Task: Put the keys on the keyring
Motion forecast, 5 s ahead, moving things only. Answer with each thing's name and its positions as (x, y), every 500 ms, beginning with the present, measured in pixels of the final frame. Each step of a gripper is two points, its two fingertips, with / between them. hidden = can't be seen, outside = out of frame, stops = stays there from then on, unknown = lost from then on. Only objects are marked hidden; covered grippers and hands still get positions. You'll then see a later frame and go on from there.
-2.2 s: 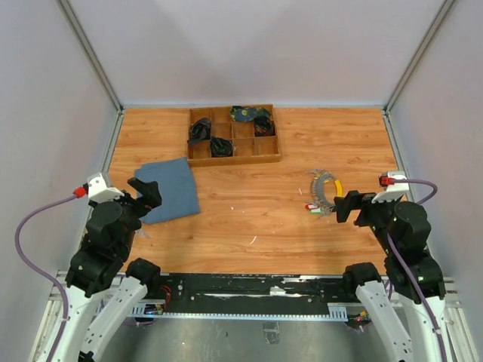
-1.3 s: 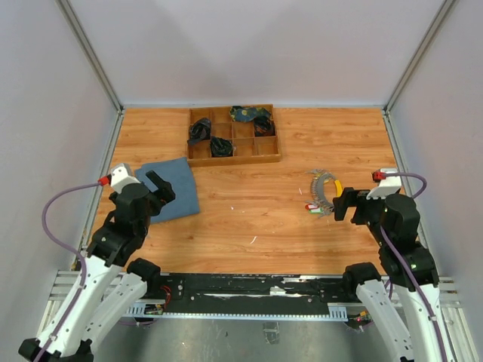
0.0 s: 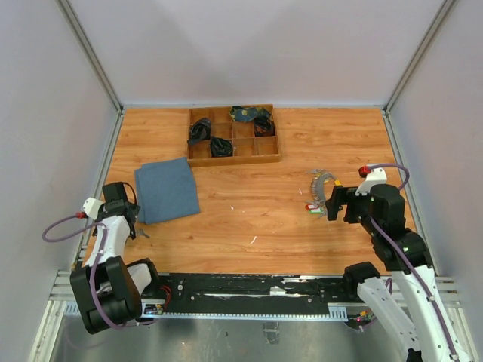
blue folded cloth: (168, 191) (168, 191) (169, 190) (173, 189) (180, 189) stops
silver key with black tag: (140, 232) (140, 232) (148, 231) (159, 229) (178, 228) (180, 234) (181, 237) (206, 241) (244, 224) (262, 207) (263, 207)
robot's left gripper: (121, 238)/(130, 216) (125, 235)/(132, 213) (132, 233)/(135, 223) (157, 225)/(161, 218) (172, 227)/(176, 221) (169, 234)/(176, 224) (174, 235)/(178, 231) (200, 239)/(204, 236) (247, 220)/(250, 219) (253, 195)/(261, 196) (223, 196)/(235, 196)

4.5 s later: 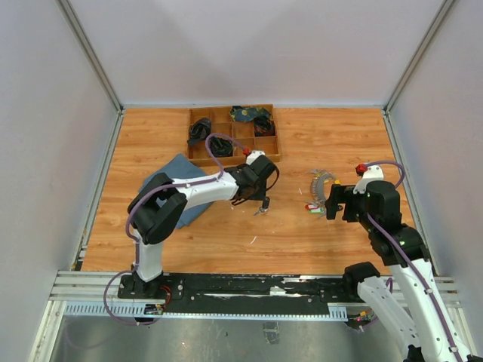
blue folded cloth: (179, 191) (179, 191) (176, 190) (171, 189) (171, 190) (167, 192) (147, 194) (133, 196) stops
robot's left gripper: (251, 194)/(261, 195) (222, 196)/(234, 196) (197, 211)/(209, 208) (183, 202)/(198, 196) (209, 190)/(226, 188) (202, 187)/(217, 184) (159, 210)/(173, 199) (179, 189)/(197, 181) (192, 192)/(211, 188) (193, 197)/(210, 194) (194, 199)/(211, 196)
robot's right gripper: (327, 202)/(356, 201) (325, 203)/(354, 201) (324, 203)/(352, 202) (323, 204)/(351, 202) (318, 203)/(345, 201) (316, 202)/(343, 201) (315, 202)/(342, 200) (315, 199)/(342, 199) (309, 187)/(330, 187) (333, 180)/(350, 183) (335, 187)/(349, 189)

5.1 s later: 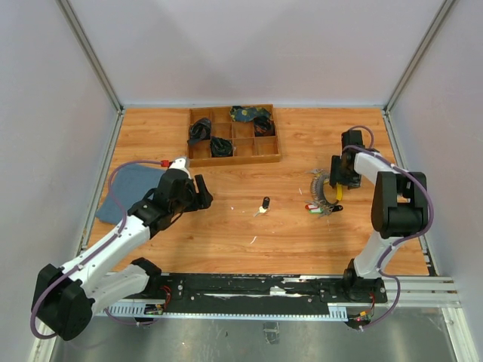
large metal keyring with yellow grip: (325, 193) (322, 192) (317, 188) (304, 187) (296, 186) (293, 186) (292, 184) (293, 184) (298, 178) (292, 184) (279, 197)
robot's left gripper: (194, 200)/(211, 197) (195, 200)/(211, 198) (195, 188)/(212, 187) (228, 177)/(246, 181) (272, 174)/(290, 180) (291, 179)/(294, 180) (292, 181)/(294, 181) (293, 180)/(294, 180) (273, 165)/(283, 171) (238, 172)/(251, 181) (231, 173)/(242, 186)
robot's right gripper: (335, 187)/(348, 188) (336, 186)/(339, 186) (333, 177)/(336, 176) (313, 175)/(316, 175) (305, 176)/(308, 176) (304, 175)/(307, 175) (300, 180)/(310, 179) (299, 180)/(302, 179) (306, 171)/(309, 170) (301, 168)/(304, 165) (282, 178)/(284, 174)

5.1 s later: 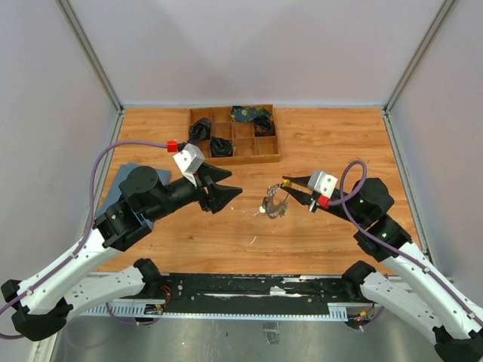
large metal keyring with yellow grip: (275, 201) (273, 202) (273, 203) (276, 209) (275, 212) (273, 211) (269, 209) (269, 210) (269, 206) stops
robot's left gripper: (232, 174)/(242, 189) (241, 186)/(246, 199) (240, 187)/(243, 200) (246, 197)/(246, 206) (256, 205)/(255, 210) (263, 212)/(262, 218) (263, 211)/(262, 217) (263, 210)/(262, 217) (264, 210)/(263, 217) (264, 209)/(263, 216) (264, 205)/(263, 216)
robot's right gripper: (279, 182)/(282, 177) (276, 179)/(278, 174) (276, 184)/(278, 179) (277, 189)/(279, 183) (275, 192)/(277, 186) (273, 190)/(275, 184) (270, 189)/(272, 183) (269, 190)/(270, 184) (269, 186)/(271, 180) stops

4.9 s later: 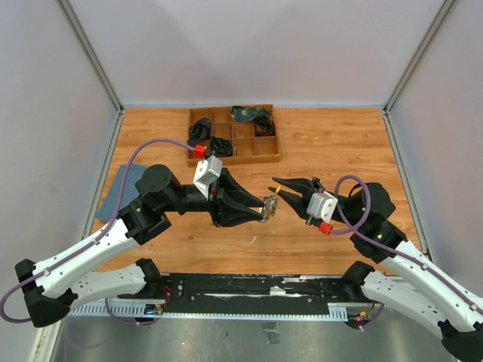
large metal keyring with yellow grip: (269, 205) (269, 204) (268, 207) (269, 205) (269, 203) (270, 201) (270, 206) (269, 209) (269, 202) (268, 193) (271, 195)
robot's left gripper: (264, 205)/(263, 216) (264, 203)/(263, 217) (264, 206)/(264, 211) (264, 207)/(264, 210) (263, 203)/(263, 212) (261, 202)/(262, 212) (257, 205)/(257, 213) (260, 208)/(259, 215) (252, 200)/(253, 207) (238, 175)/(243, 184) (237, 167)/(245, 180)
robot's right gripper: (270, 185)/(272, 179) (269, 185)/(271, 180) (268, 187)/(269, 181) (268, 185)/(270, 180) (269, 183)/(271, 178) (270, 184)/(272, 178) (273, 184)/(275, 179) (271, 189)/(273, 183) (272, 182)/(274, 177) (270, 175)/(273, 170) (275, 180)/(278, 176)

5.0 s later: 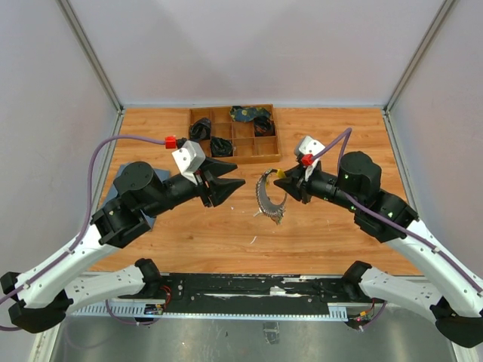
robot's left gripper: (237, 167)/(245, 180) (250, 169)/(256, 182) (255, 171)/(261, 180) (257, 172)/(259, 176) (255, 169)/(261, 177) (257, 169)/(262, 177) (259, 170)/(263, 176) (261, 173)/(264, 177) (260, 173)/(262, 177) (257, 172)/(259, 175) (250, 173)/(254, 180)

